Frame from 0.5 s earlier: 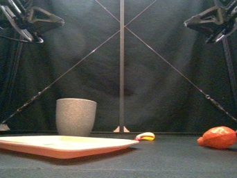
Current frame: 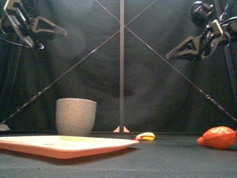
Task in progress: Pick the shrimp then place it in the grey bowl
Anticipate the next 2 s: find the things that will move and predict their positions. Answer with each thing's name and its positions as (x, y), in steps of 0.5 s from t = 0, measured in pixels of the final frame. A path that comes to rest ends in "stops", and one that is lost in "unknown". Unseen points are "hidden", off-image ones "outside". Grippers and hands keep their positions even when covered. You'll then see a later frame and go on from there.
robot's left gripper: (57, 32) (58, 34) (56, 37) (56, 38) (55, 39)
robot's right gripper: (174, 54) (153, 77) (144, 102) (152, 120) (151, 126)

